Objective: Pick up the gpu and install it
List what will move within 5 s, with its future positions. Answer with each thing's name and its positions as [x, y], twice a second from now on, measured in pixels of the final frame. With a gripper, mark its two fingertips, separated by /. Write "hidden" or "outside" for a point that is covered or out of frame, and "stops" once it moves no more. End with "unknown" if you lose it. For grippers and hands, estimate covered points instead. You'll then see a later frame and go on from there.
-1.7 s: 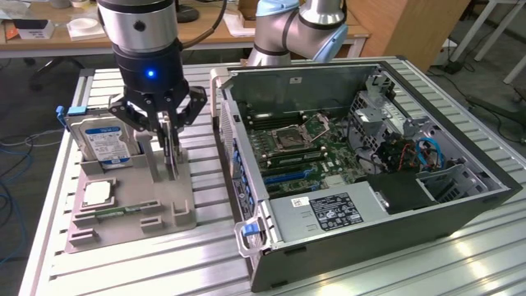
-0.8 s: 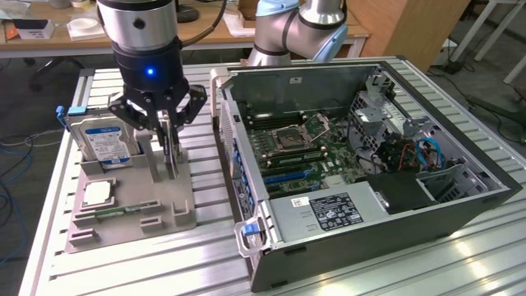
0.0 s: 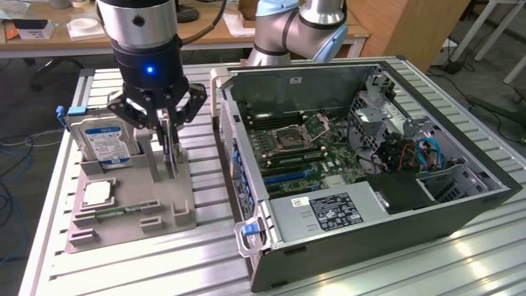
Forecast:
graphics card: [168, 140] [167, 139] [167, 137] [167, 136] [167, 135] [167, 134] [167, 133] [166, 132] [166, 131] stops
gripper: [175, 142]/[164, 144] [175, 141]/[164, 143] [175, 141]/[164, 142] [174, 140]/[164, 141] [174, 138]/[163, 140] [174, 137]/[163, 139] [174, 136]/[163, 138] [174, 136]/[163, 137] stops

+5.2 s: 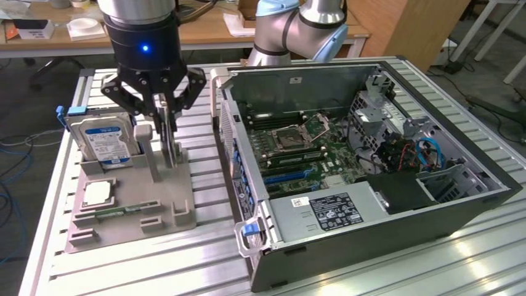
graphics card: [165, 127] [165, 126] [165, 124] [165, 123] [164, 121] [164, 118] [164, 117] [163, 115] stops
gripper: [173, 131]/[162, 133] [173, 130]/[161, 131] [172, 128]/[161, 130] [172, 127]/[161, 128] [172, 125]/[160, 127] [171, 123]/[160, 124] [171, 121]/[159, 122] [171, 119]/[159, 121] [170, 117]/[159, 119] stops

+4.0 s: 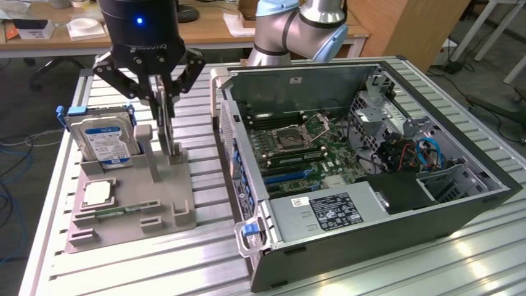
graphics card: [163, 113] [163, 112] [163, 111] [163, 110] [163, 109] [162, 107] [162, 106] [161, 103] stops
gripper: [170, 117]/[159, 119] [170, 116]/[158, 117] [170, 115]/[158, 116] [170, 114]/[158, 116] [170, 115]/[158, 117] [170, 114]/[158, 115] [169, 112]/[157, 113] [169, 110]/[157, 111] stops

